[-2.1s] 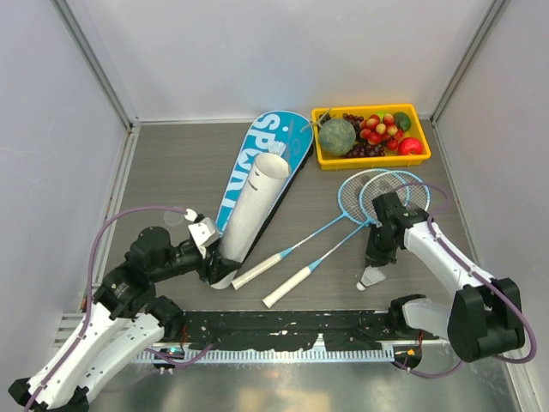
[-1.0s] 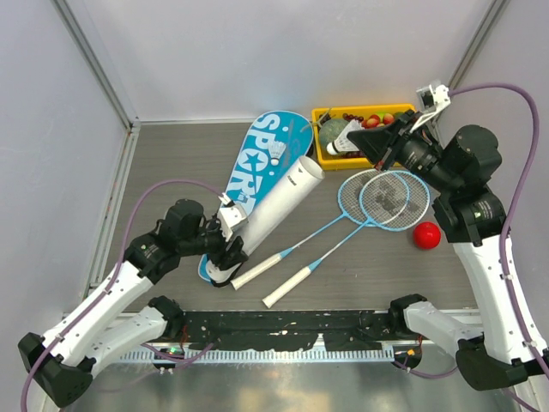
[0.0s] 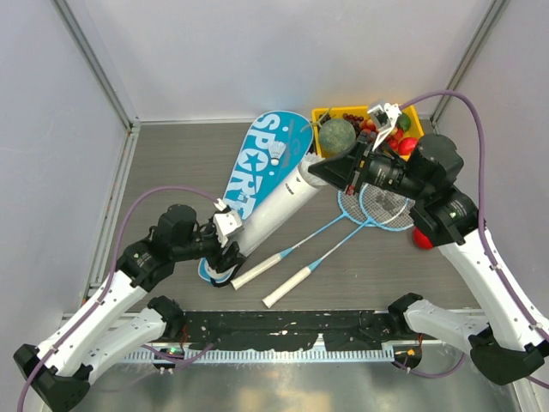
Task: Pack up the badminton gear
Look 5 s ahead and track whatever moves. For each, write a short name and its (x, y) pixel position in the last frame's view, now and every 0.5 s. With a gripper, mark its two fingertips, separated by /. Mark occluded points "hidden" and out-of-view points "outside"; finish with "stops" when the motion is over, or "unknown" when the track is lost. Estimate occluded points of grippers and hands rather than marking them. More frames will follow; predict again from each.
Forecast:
white shuttlecock tube: (267, 218) (266, 218) (263, 218) (255, 213) (254, 215) (258, 217) (261, 217) (261, 216) (256, 209) (239, 200) (230, 196)
white shuttlecock: (307, 169) hidden hidden (288, 174) (290, 184) (297, 194) hidden hidden hidden (270, 167) (259, 163)
robot's left gripper: (238, 239)/(246, 257) (238, 240)/(246, 258) (232, 240)/(241, 258) (225, 230)/(237, 247) (221, 228)/(233, 245) (224, 227)/(234, 246) (224, 227)/(234, 246) (224, 227)/(234, 246) (217, 225)/(229, 243) (204, 222)/(219, 238) (196, 219)/(213, 233)
robot's right gripper: (310, 168)/(310, 167) (298, 176)/(298, 175) (297, 180)/(303, 173) (303, 160)/(319, 149) (289, 157)/(303, 147) (319, 164)/(330, 147) (306, 181)/(316, 171) (302, 189)/(311, 181) (293, 177)/(305, 170) (290, 129)/(301, 127) (273, 124)/(285, 126)

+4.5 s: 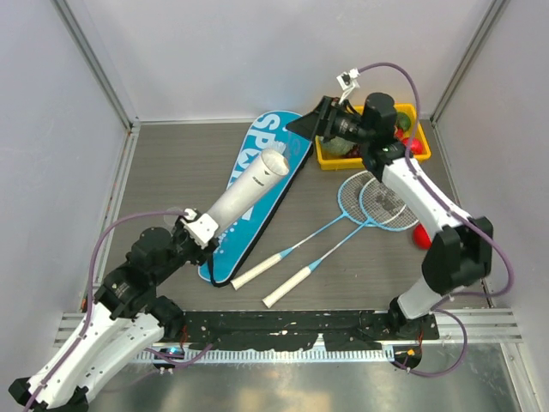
white shuttlecock tube: (238, 199) (229, 195) (225, 194) (224, 195) (224, 195) (225, 194) (226, 194) (226, 194) (226, 194) (229, 194) (236, 197)
white shuttlecock: (270, 167) (258, 163) (252, 162) (250, 162) (250, 162) (252, 162) (254, 161) (254, 161) (254, 161) (256, 163) (266, 166)
white shuttlecock: (276, 152) (276, 152) (276, 154) (276, 157) (277, 158) (276, 156) (276, 155) (276, 158) (277, 163) (284, 157) (304, 129)
robot's right gripper: (288, 126)/(299, 125) (272, 125)/(284, 127) (261, 133)/(274, 132) (264, 151)/(276, 149) (273, 152)/(273, 151) (271, 155)/(281, 151) (265, 145)/(277, 141) (264, 151)/(274, 146) (268, 164)/(274, 161) (276, 156)/(276, 156) (306, 120)/(306, 119)

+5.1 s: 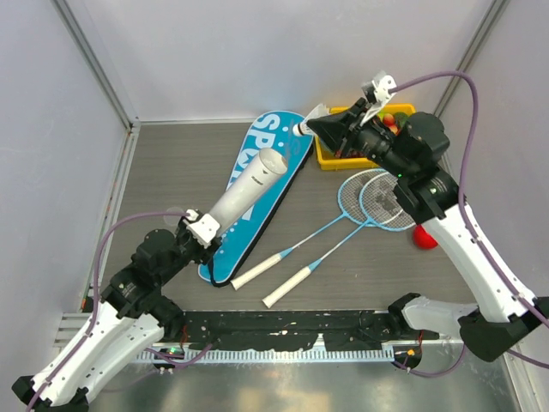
white shuttlecock tube: (238, 197) (240, 197) (242, 200) (248, 208) stops
white shuttlecock: (311, 121) (291, 137) (278, 157) (287, 165) hidden hidden hidden (281, 182) (280, 184) hidden (279, 182)
robot's left gripper: (206, 222)/(221, 236) (207, 224)/(222, 239) (208, 224)/(222, 239) (216, 226)/(229, 243) (218, 227)/(231, 244) (218, 228)/(230, 245) (217, 228)/(230, 245) (219, 227)/(231, 244) stops
robot's right gripper: (310, 120)/(310, 120) (284, 144)/(285, 144) (273, 160)/(274, 159) (283, 166)/(283, 166) (271, 181)/(272, 181) (269, 183)/(270, 182) (271, 188)/(278, 173) (283, 185)/(297, 162) (283, 177)/(301, 156) (270, 188)/(280, 173) (286, 186)/(307, 160)

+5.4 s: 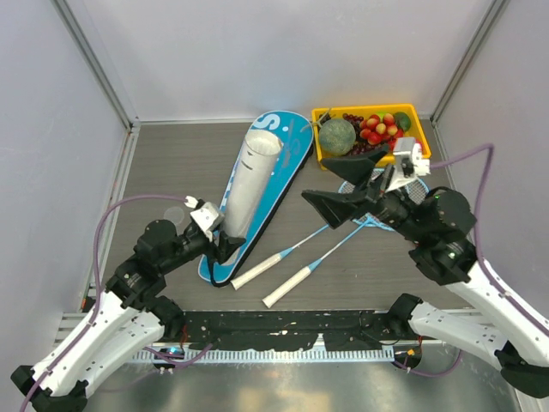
white shuttlecock tube: (245, 196) (241, 186) (246, 187) (276, 186) (307, 185) (331, 198) (338, 203) stops
white shuttlecock: (262, 147) (240, 122) (244, 123) (282, 125) (320, 128) (345, 146) (352, 152) (356, 154) (358, 155) (362, 157) (356, 157)
robot's left gripper: (231, 222)/(245, 237) (244, 218)/(255, 232) (249, 220)/(259, 235) (238, 214)/(256, 239) (202, 189)/(232, 207) (173, 200)/(189, 202) (177, 210)/(185, 210) (177, 215)/(185, 215) (175, 220)/(182, 220) (177, 220)/(181, 220) (182, 219)/(182, 219)
robot's right gripper: (301, 189)/(318, 159) (251, 203)/(261, 179) (234, 207)/(241, 186) (241, 208)/(245, 190) (290, 192)/(300, 176) (314, 213)/(325, 195) (319, 218)/(330, 201) (320, 219)/(331, 201) (322, 221)/(333, 203) stops

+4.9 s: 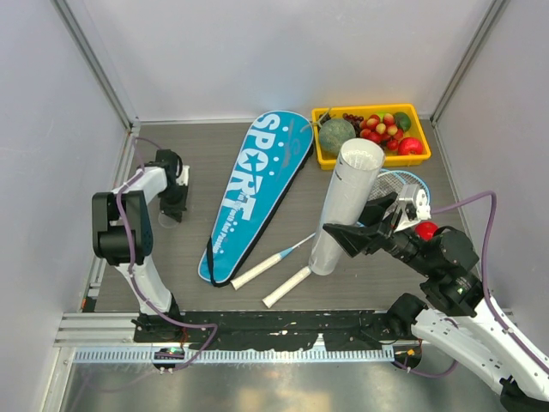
white shuttlecock tube: (343, 206) (325, 206) (303, 213) (304, 214) (305, 219) (302, 221) (300, 219) (298, 220) (297, 220) (295, 221) (293, 224)
white shuttlecock: (360, 158) (325, 153) hidden hidden hidden hidden hidden hidden hidden hidden hidden
clear round tube lid: (168, 219) (175, 195) (199, 195) (215, 203) (226, 212) (231, 217) (232, 220) (232, 224) (232, 228) (231, 232) (232, 233)
robot's left gripper: (180, 220)/(181, 220) (187, 192)/(187, 192) (211, 198)/(211, 198) (224, 207)/(224, 207) (232, 218)/(232, 218) (237, 222)/(237, 222) (239, 226)/(239, 226) (241, 227)/(241, 227) (243, 231)/(243, 231) (243, 233)/(243, 233) (243, 224)/(243, 224)
robot's right gripper: (324, 221)/(335, 203) (311, 218)/(323, 202) (297, 225)/(308, 208) (301, 226)/(308, 206) (304, 227)/(307, 204) (296, 228)/(298, 206) (294, 226)/(297, 204) (292, 228)/(294, 206) (291, 230)/(293, 207) (290, 231)/(290, 208) (286, 232)/(287, 209)

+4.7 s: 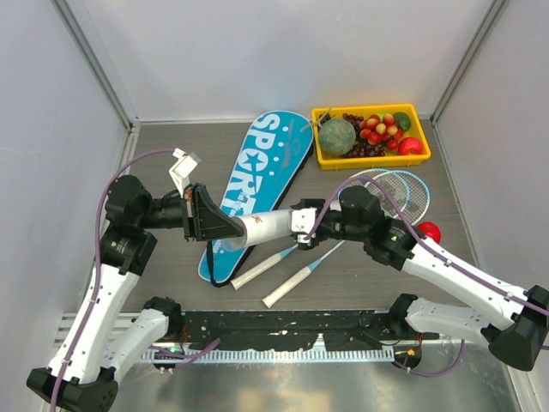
white shuttlecock tube: (293, 221) (293, 225) (290, 225) (287, 225) (283, 224) (283, 225) (284, 225) (283, 230) (278, 232) (273, 232) (271, 233)
clear round tube lid: (231, 233) (233, 233) (234, 227) (235, 220) (236, 214) (237, 214) (237, 214) (239, 221) (241, 218) (240, 208) (241, 204)
robot's left gripper: (243, 231)/(243, 231) (245, 212)/(244, 215) (231, 180)/(234, 190) (226, 205)/(230, 217) (232, 217)/(235, 227) (236, 219)/(238, 227) (240, 216)/(242, 223) (244, 225)/(245, 230) (250, 216)/(250, 221) (251, 205)/(251, 211) (252, 198)/(253, 204)
robot's right gripper: (288, 231)/(290, 208) (285, 234)/(287, 211) (283, 237)/(286, 214) (281, 237)/(284, 214) (280, 237)/(284, 215) (281, 239)/(285, 216) (282, 239)/(286, 217) (281, 246)/(283, 223) (279, 247)/(280, 224) (270, 249)/(271, 227) (268, 251)/(268, 230)

